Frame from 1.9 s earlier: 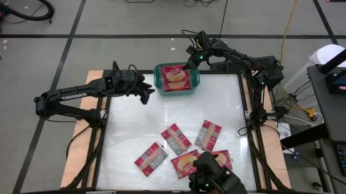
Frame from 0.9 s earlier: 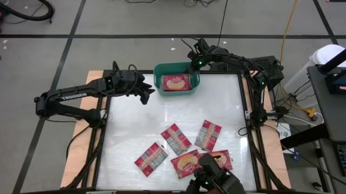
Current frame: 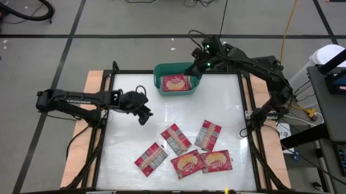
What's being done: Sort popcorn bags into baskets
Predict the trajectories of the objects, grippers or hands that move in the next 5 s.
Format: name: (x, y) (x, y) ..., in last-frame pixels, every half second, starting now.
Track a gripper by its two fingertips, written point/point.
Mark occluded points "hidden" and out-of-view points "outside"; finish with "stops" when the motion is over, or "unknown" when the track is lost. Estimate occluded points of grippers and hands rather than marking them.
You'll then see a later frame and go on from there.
red popcorn bag: (176, 139) (176, 139) (176, 139) (177, 139) (179, 137) (181, 126) (181, 109) (175, 89) (170, 76) stops
robot's left gripper: (151, 111)/(153, 115) (153, 123)/(154, 129) (158, 131)/(159, 140) (164, 129)/(166, 137) (168, 132)/(168, 135) (170, 126)/(170, 126) (170, 106)/(170, 106) (162, 89)/(162, 89) (157, 80)/(157, 80) stops
robot's right gripper: (184, 75)/(185, 72) (194, 94)/(195, 91) (212, 112)/(212, 109) (212, 117)/(212, 114) (210, 115)/(210, 112) (200, 110)/(201, 108) (190, 100)/(191, 98) (190, 91)/(191, 86) (183, 86)/(185, 79) (184, 83)/(185, 72) (175, 78)/(175, 72)

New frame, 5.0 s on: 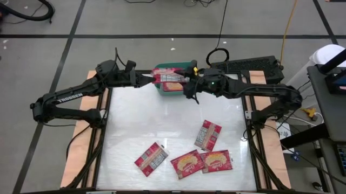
red popcorn bag: (170, 75) (170, 74) (173, 62) (179, 44) (189, 36) (201, 41) (198, 45) (192, 49) (185, 52) (177, 55) (167, 79)
robot's left gripper: (156, 79)/(156, 79) (155, 77)/(155, 76) (145, 60)/(146, 60) (146, 64)/(148, 65) (150, 51)/(150, 55) (164, 53)/(164, 58) (183, 54)/(184, 60) (189, 61)/(190, 65) (188, 62)/(188, 63) (173, 65)/(173, 65) (158, 86)/(158, 86)
robot's right gripper: (175, 78)/(175, 72) (177, 75)/(177, 74) (179, 75)/(179, 74) (182, 57)/(182, 57) (192, 45)/(192, 44) (201, 51)/(201, 50) (199, 54)/(199, 53) (194, 58)/(194, 58) (193, 60)/(193, 59) (186, 67)/(187, 65) (192, 74)/(194, 71)

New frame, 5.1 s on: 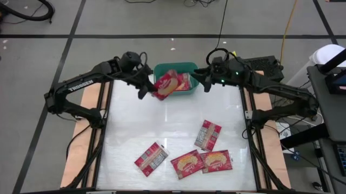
red popcorn bag: (165, 85) (165, 94) (164, 101) (166, 102) (167, 97) (172, 81) (178, 70) (177, 72) (177, 76) (177, 81) (177, 81)
robot's left gripper: (157, 90)/(157, 91) (155, 98)/(155, 99) (153, 102)/(153, 103) (156, 103)/(156, 104) (155, 96)/(156, 99) (151, 76)/(156, 83) (150, 74)/(154, 80) (151, 78)/(156, 82) (152, 78)/(156, 82) (151, 79)/(156, 83) (151, 97)/(154, 101)
robot's right gripper: (191, 75)/(194, 71) (179, 84)/(180, 80) (170, 93)/(171, 88) (169, 99)/(169, 96) (170, 94)/(170, 93) (178, 75)/(178, 75) (185, 63)/(185, 62) (182, 67)/(182, 67) (183, 70)/(183, 69) (182, 70)/(183, 69) (179, 81)/(180, 80)

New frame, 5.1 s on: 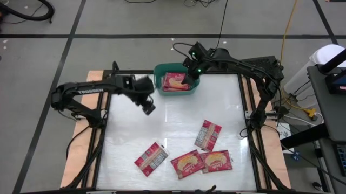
red popcorn bag: (151, 159) (151, 159) (151, 159) (152, 159) (157, 155) (164, 151) (163, 137) (167, 125) (173, 109) (174, 97) (174, 89)
robot's left gripper: (148, 105)/(152, 109) (134, 138)/(137, 143) (132, 157)/(135, 165) (134, 159)/(135, 170) (140, 159)/(140, 165) (149, 151)/(150, 151) (156, 130)/(156, 130) (163, 117)/(163, 117) (170, 101)/(170, 101) (171, 85)/(171, 85) (172, 84)/(172, 84)
robot's right gripper: (181, 84)/(182, 83) (187, 99)/(188, 98) (193, 111)/(193, 109) (197, 114)/(196, 111) (196, 110)/(195, 108) (191, 108)/(191, 106) (185, 103)/(185, 100) (179, 116)/(179, 110) (178, 118)/(180, 109) (173, 102)/(177, 93) (175, 95)/(177, 92)

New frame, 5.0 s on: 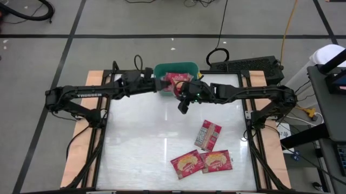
red popcorn bag: (174, 89) (171, 87) (169, 86) (170, 86) (173, 95) (170, 109) (167, 107) (164, 105) (176, 95) (190, 80) (186, 64)
robot's left gripper: (172, 84)/(172, 84) (169, 78)/(169, 78) (168, 76)/(168, 76) (169, 77)/(169, 77) (172, 85)/(172, 85) (169, 99)/(169, 99) (167, 101)/(167, 101) (167, 93)/(167, 93) (166, 75)/(166, 79) (163, 68)/(164, 72) (168, 72)/(170, 81)
robot's right gripper: (175, 95)/(177, 92) (182, 89)/(182, 88) (180, 87)/(185, 82) (173, 85)/(179, 80) (177, 83)/(181, 80) (178, 93)/(176, 86) (171, 107)/(167, 102) (171, 104)/(171, 104) (180, 94)/(180, 94) (194, 80)/(194, 80) (189, 64)/(189, 64)

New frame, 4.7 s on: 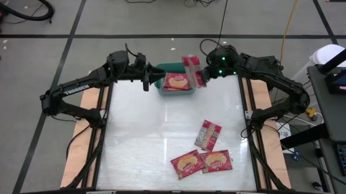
red popcorn bag: (194, 72) (181, 59) (178, 64) (179, 68) (173, 61) (165, 52) (164, 64) (168, 71) (171, 76) stops
robot's left gripper: (165, 71)/(166, 75) (166, 69)/(171, 83) (171, 67)/(176, 80) (175, 73)/(176, 74) (163, 60)/(164, 61) (157, 51)/(157, 51) (153, 61)/(153, 61) (161, 69)/(161, 69) (165, 75)/(165, 75) (162, 77)/(164, 76) (161, 77)/(165, 76)
robot's right gripper: (198, 73)/(198, 73) (186, 62)/(186, 62) (183, 65)/(183, 66) (183, 68)/(183, 68) (191, 57)/(190, 61) (193, 57)/(193, 59) (198, 50)/(198, 52) (201, 48)/(202, 51) (201, 49)/(202, 52) (200, 50)/(201, 52) (198, 54)/(199, 56)

